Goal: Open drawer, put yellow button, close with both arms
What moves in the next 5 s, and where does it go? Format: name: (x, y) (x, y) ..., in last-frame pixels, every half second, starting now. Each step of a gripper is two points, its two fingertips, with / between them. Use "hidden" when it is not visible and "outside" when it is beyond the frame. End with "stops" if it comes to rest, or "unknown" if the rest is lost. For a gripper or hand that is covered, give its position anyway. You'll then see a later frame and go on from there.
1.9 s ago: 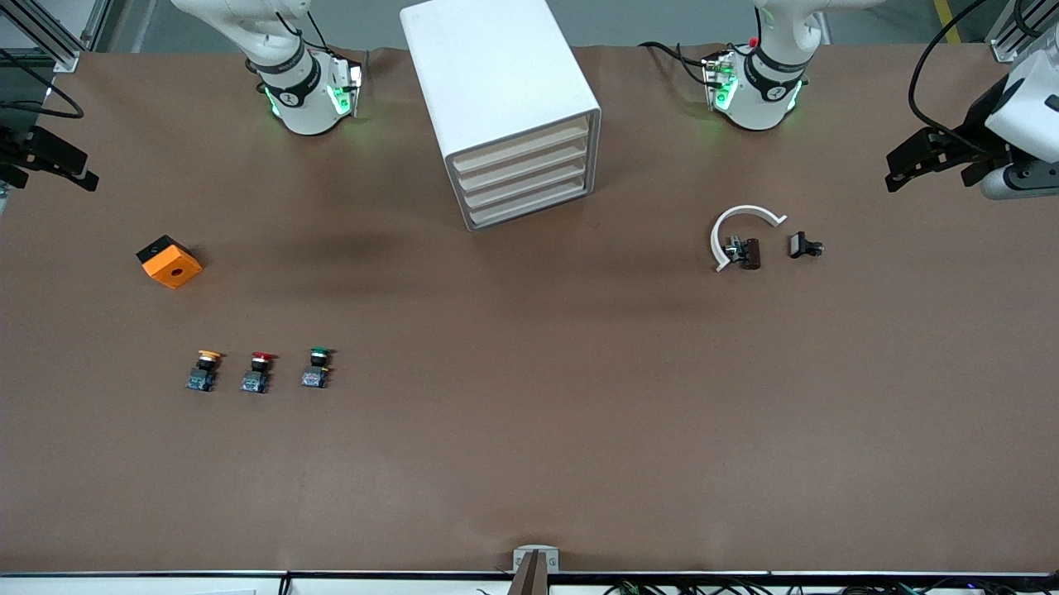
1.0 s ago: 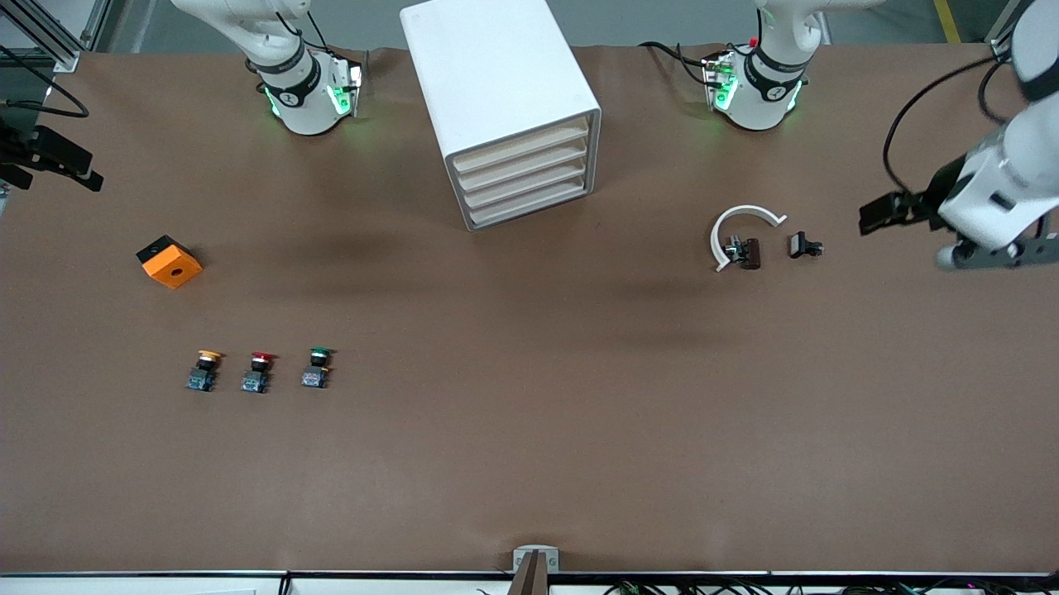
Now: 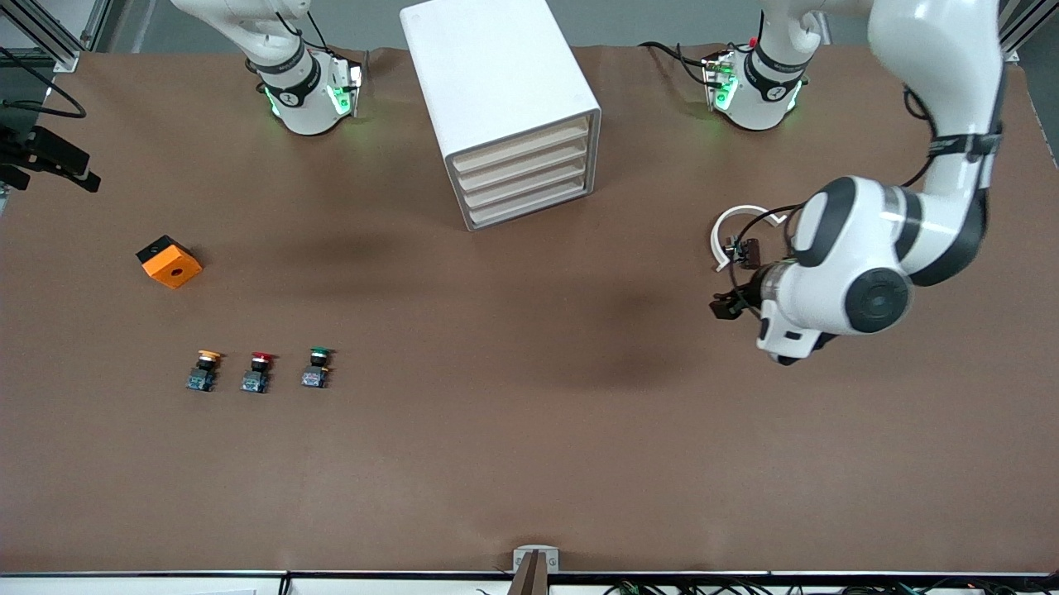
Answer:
white top drawer: (508, 102) (508, 102) (508, 102) (508, 102) (508, 102) (509, 106) (511, 112) (517, 127) (529, 158) (536, 175) (536, 175)
robot's left gripper: (718, 298)/(761, 271) (665, 280)/(690, 239) (626, 241)/(638, 200) (582, 211)/(581, 175) (559, 181)/(557, 153) (544, 151)/(543, 132) (541, 140)/(541, 135) (549, 159)/(549, 154) (568, 198)/(568, 193) (574, 221)/(574, 204) (616, 265)/(615, 224)
robot's right gripper: (29, 184)/(95, 186) (29, 184)/(95, 186) (29, 184)/(95, 186) (28, 184)/(94, 186) (25, 182)/(90, 186) (28, 182)/(93, 186) (24, 181)/(89, 186) (60, 220)/(119, 225) (89, 284)/(144, 289) (133, 329)/(180, 336) (168, 365)/(211, 372)

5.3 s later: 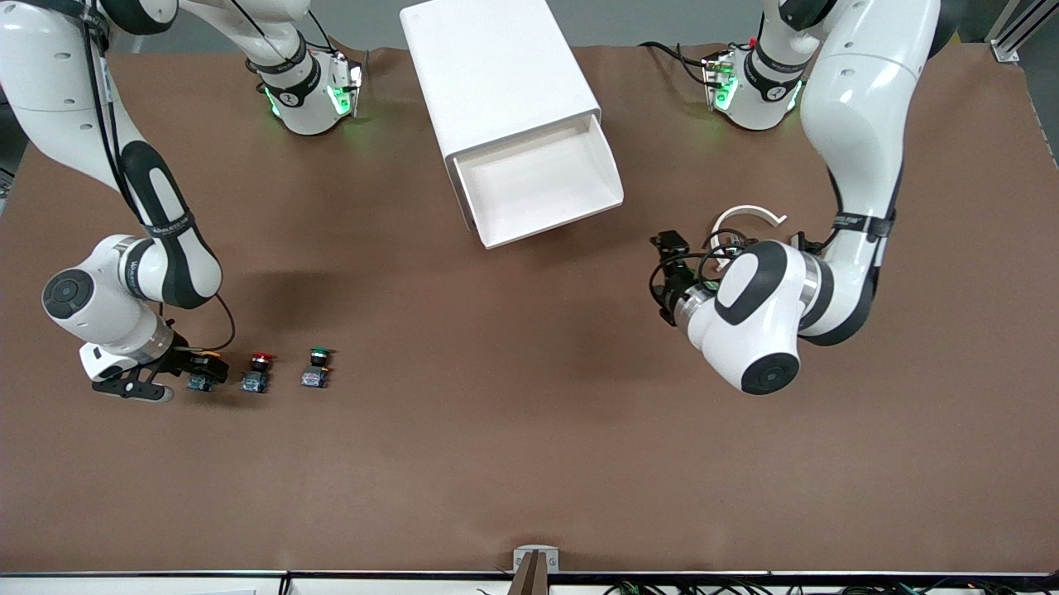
yellow push button: (204, 370) (204, 370) (207, 369) (232, 348) (277, 308) (404, 234) (492, 181) (526, 168) (544, 174) (554, 177) (557, 177)
robot's left gripper: (654, 284)/(654, 239) (726, 301)/(751, 252) (781, 300)/(835, 268) (842, 286)/(906, 269) (857, 272)/(922, 262) (854, 274)/(919, 264) (858, 274)/(922, 264) (854, 274)/(918, 263) (854, 274)/(917, 264) (851, 274)/(914, 264) (812, 290)/(872, 283)
robot's right gripper: (177, 372)/(218, 378) (182, 383)/(209, 387) (188, 384)/(206, 387) (202, 375)/(220, 379) (258, 323)/(277, 331) (390, 245)/(408, 258) (474, 189)/(492, 202) (507, 169)/(524, 183) (527, 185)/(542, 199) (537, 178)/(553, 192) (538, 181)/(555, 195)

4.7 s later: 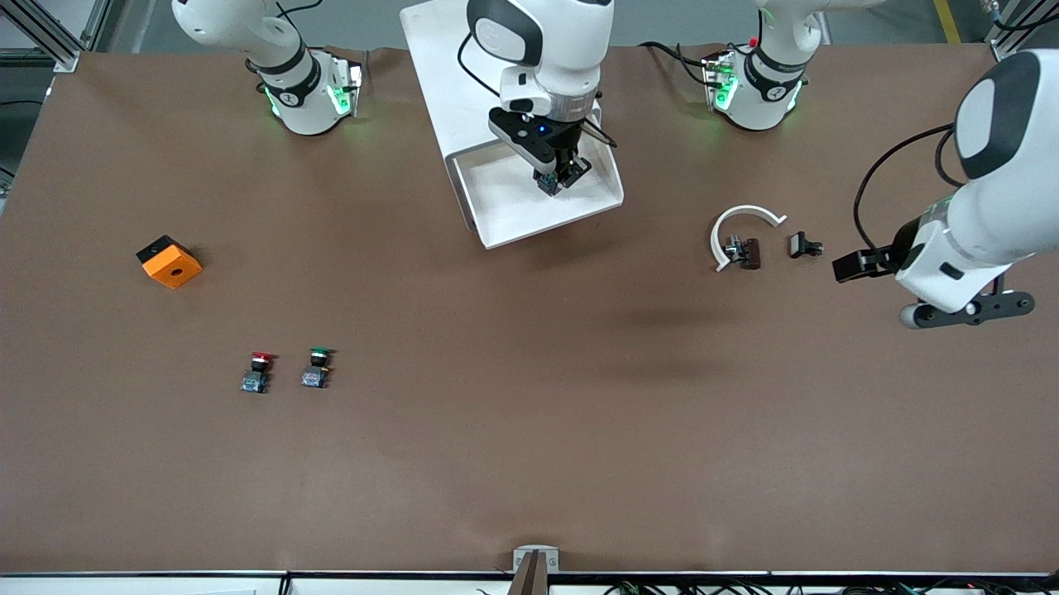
white top drawer: (536, 175) (536, 175) (536, 175) (536, 175) (536, 175) (533, 169) (525, 147) (515, 123) (511, 112) stops
robot's left gripper: (840, 277)/(902, 268) (794, 300)/(853, 294) (701, 307)/(754, 297) (604, 278)/(653, 267) (549, 255)/(596, 244) (527, 242)/(572, 227) (507, 200)/(552, 185) (499, 182)/(544, 167) (495, 176)/(540, 162) (530, 231)/(574, 211) (683, 323)/(727, 292)
robot's right gripper: (539, 178)/(554, 192) (534, 176)/(560, 198) (493, 197)/(540, 224) (312, 258)/(374, 272) (114, 263)/(182, 262) (38, 256)/(106, 256) (40, 249)/(108, 249) (27, 240)/(98, 240) (14, 214)/(87, 213) (44, 186)/(112, 186) (50, 180)/(117, 181)

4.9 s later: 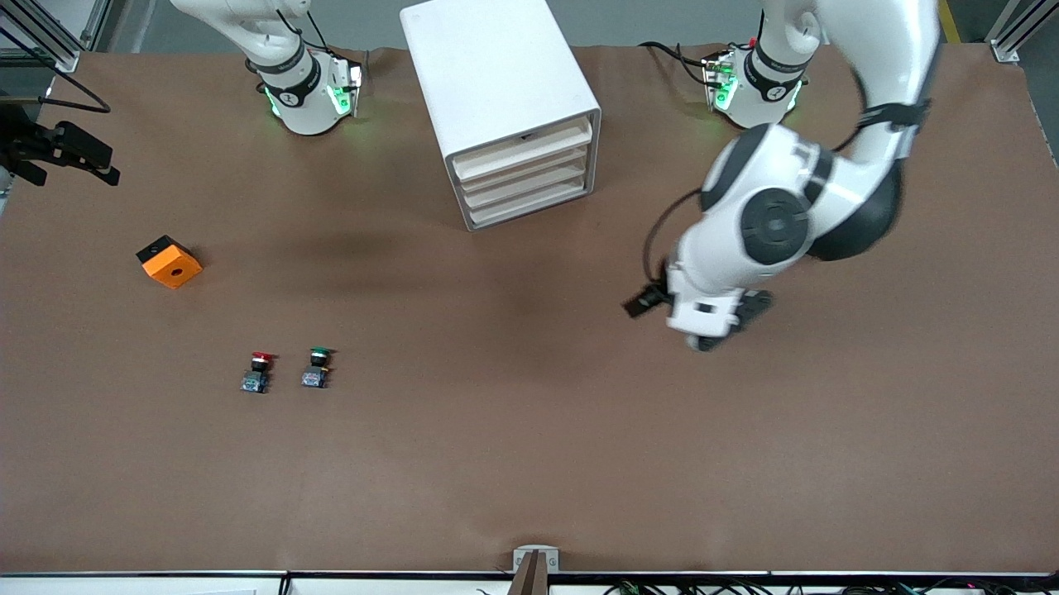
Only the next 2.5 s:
robot's left gripper: (637, 306)/(680, 276) (776, 319)/(828, 292) (850, 249)/(916, 231) (890, 212)/(960, 205) (877, 191)/(946, 185) (878, 189)/(948, 184)

